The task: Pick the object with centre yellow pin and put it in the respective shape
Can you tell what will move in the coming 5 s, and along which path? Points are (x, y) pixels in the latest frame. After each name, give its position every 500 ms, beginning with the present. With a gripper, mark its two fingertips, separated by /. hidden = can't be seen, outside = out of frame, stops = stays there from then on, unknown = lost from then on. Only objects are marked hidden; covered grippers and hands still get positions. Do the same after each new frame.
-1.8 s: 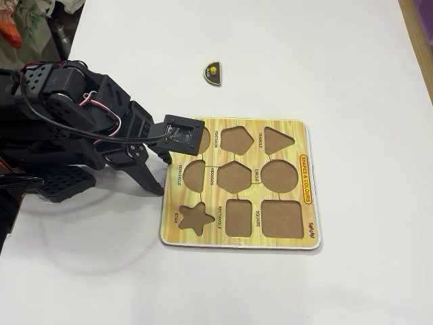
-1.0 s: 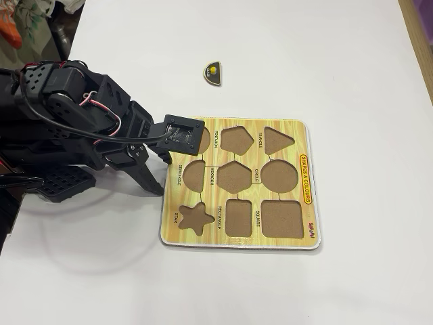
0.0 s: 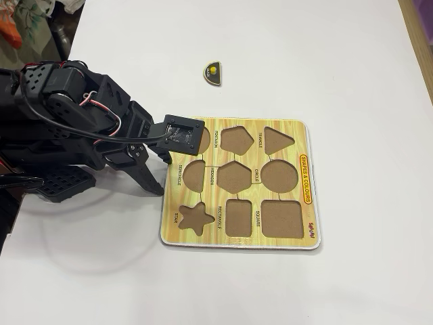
gripper: (170, 167)/(162, 194) (170, 167)/(161, 194) (165, 154)/(157, 182) (166, 130)/(157, 160) (196, 93)/(198, 120) (217, 55)/(229, 77) (219, 41)/(236, 57) (212, 55)/(228, 70) (211, 65)/(227, 79) (211, 63)/(227, 76) (213, 52)/(230, 66)

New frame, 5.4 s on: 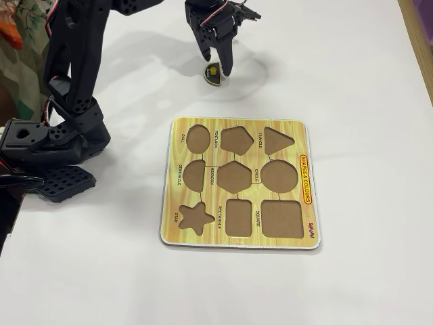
black semicircle piece with yellow pin: (213, 74) (213, 74) (213, 74) (213, 74) (210, 74) (214, 71) (218, 83) (188, 110) (178, 133) (175, 153) (172, 173)
gripper: (209, 63)/(225, 77) (209, 66)/(225, 80) (211, 67)/(218, 74) (209, 71)/(214, 76) (209, 72)/(211, 74) (210, 71)/(212, 73) (220, 79)/(223, 82) (189, 106)/(191, 108) (170, 125)/(173, 127) (170, 148)/(174, 150) (172, 172)/(175, 175)

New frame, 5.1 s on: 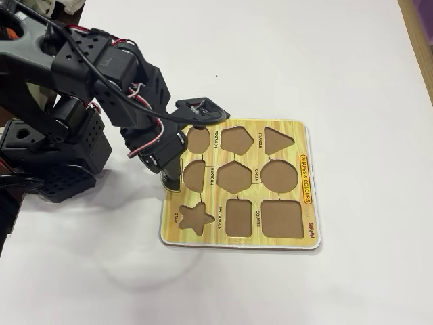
black semicircle piece with yellow pin: (171, 177) (180, 163) (189, 169) (181, 177) (189, 179) (194, 181) (194, 181) (194, 181) (194, 180) stops
gripper: (173, 173)/(175, 175) (182, 159)/(184, 162) (189, 164)/(192, 167) (183, 173)/(185, 176) (191, 175)/(193, 178) (195, 176)/(197, 179) (196, 177)/(198, 180) (196, 173)/(199, 176) (197, 170)/(199, 173) stops

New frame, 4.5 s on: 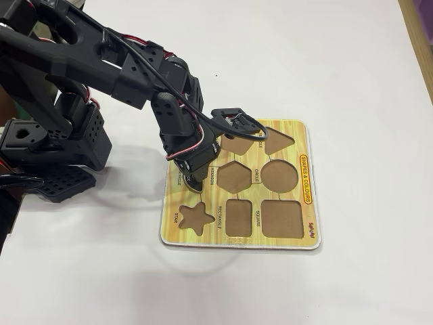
gripper: (197, 169)/(199, 172) (197, 167)/(199, 170) (197, 167)/(203, 174) (208, 159)/(223, 179) (223, 143)/(236, 164) (232, 127)/(234, 154) (211, 132)/(205, 161) (197, 154)/(190, 181) (174, 162)/(165, 187) stops

